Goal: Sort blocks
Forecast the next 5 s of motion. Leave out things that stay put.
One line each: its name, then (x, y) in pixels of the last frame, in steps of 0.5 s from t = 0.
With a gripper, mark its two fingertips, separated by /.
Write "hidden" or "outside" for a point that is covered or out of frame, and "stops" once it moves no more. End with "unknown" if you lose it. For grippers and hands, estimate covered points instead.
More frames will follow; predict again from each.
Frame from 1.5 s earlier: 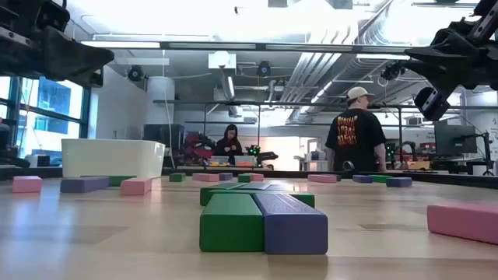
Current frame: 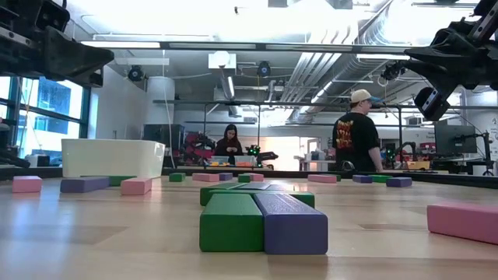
robot's right gripper: (402, 67)/(402, 67) (402, 67)/(402, 67) (402, 67)/(402, 67) (402, 67)/(402, 67) (402, 67)/(402, 67) outside outside outside outside outside outside

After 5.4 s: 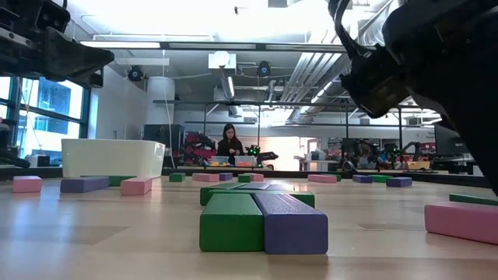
green block: (482, 205) (479, 194) hidden hidden hidden hidden hidden hidden hidden hidden hidden

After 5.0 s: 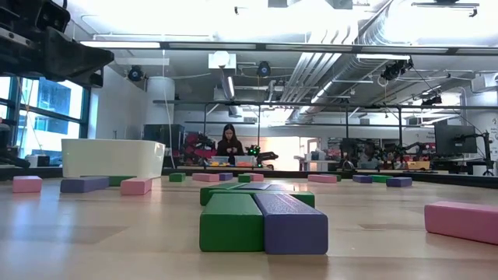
robot's left gripper: (111, 57)/(111, 57) (111, 57)/(111, 57) (111, 57)/(111, 57) (112, 58)/(112, 58) (112, 58)/(112, 58) (112, 58)/(112, 58) (105, 17)/(105, 17) (115, 1)/(115, 1) (120, 9)/(120, 9) (121, 13)/(121, 13) (123, 17)/(123, 17)
robot's right gripper: outside outside outside outside outside outside outside (214, 58)/(234, 86) (231, 165)/(232, 165) (224, 168)/(224, 168) (229, 181)/(229, 181)

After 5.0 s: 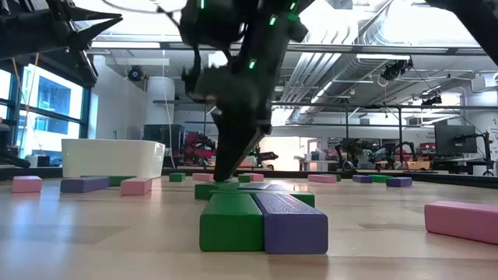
green block: (217, 190) (274, 191) (332, 193) (372, 193) (386, 193) (386, 193) (390, 193) (432, 145) hidden hidden hidden
robot's left gripper: (123, 17)/(123, 17) (123, 19)/(123, 19) (124, 20)/(124, 20) (126, 27)/(126, 27) (137, 13)/(134, 4) (165, 31)/(161, 8) (171, 43)/(171, 19) (203, 18)/outside (219, 29)/(225, 1) (219, 29)/(224, 2) (163, 85)/(162, 69)
robot's right gripper: (229, 181)/(229, 181) (282, 177)/(282, 177) (324, 193)/(324, 193) (365, 165)/(365, 165) (387, 123)/(387, 123) (373, 160)/(398, 164) (372, 199)/(399, 201) (434, 170)/(435, 171) outside outside outside

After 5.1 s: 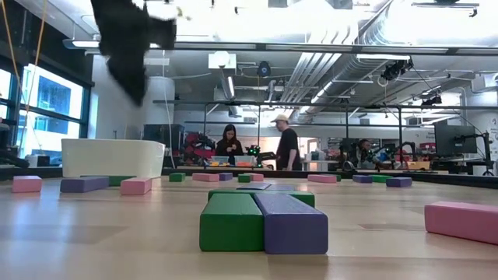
green block: (111, 180) (111, 180) (156, 135) (201, 90) (231, 62) (252, 47) (269, 35) (270, 34) (273, 26) (321, 21) hidden
robot's left gripper: (138, 110)/(141, 101) (122, 163)/(127, 167) (120, 188)/(120, 192) (169, 143)/(170, 142) outside (263, 22)/(266, 16) (268, 32)/(271, 27) (269, 30)/(272, 24) (249, 34)/(259, 16) (212, 45)/(222, 29) (228, 55)/(234, 28)
robot's right gripper: outside (480, 10)/outside (476, 9)/outside outside/(464, 31) outside (269, 12)/(282, 30) (264, 39)/(276, 51) (269, 43)/(270, 44) (281, 35)/(281, 35) (336, 29)/(336, 29) outside

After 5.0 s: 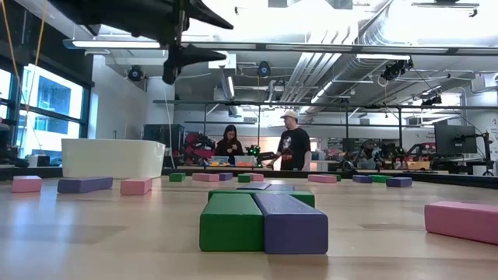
green block: (261, 200) (261, 200) (261, 200) (261, 200) (261, 200) (301, 201) (401, 203) (390, 196) (357, 191) (357, 191) (370, 178)
green block: (232, 222) (232, 222) (232, 222) (232, 222) (232, 222) (229, 222) (222, 224) stops
purple block: (290, 223) (290, 223) (290, 223) (290, 223) (290, 223) (288, 226) (281, 233) stops
robot's left gripper: (228, 55)/(234, 28) (231, 47)/(235, 23) (227, 20)/outside (211, 20)/outside (204, 10)/outside (203, 5)/outside (203, 5)/outside (205, 15)/outside (205, 15)/outside (207, 14)/outside outside
robot's right gripper: outside outside outside outside (280, 91)/(281, 93) (287, 188)/(287, 188) (414, 204)/(414, 204) (381, 182)/(381, 182) (367, 131)/(367, 131) (369, 186)/(347, 183) (365, 192)/(364, 191)

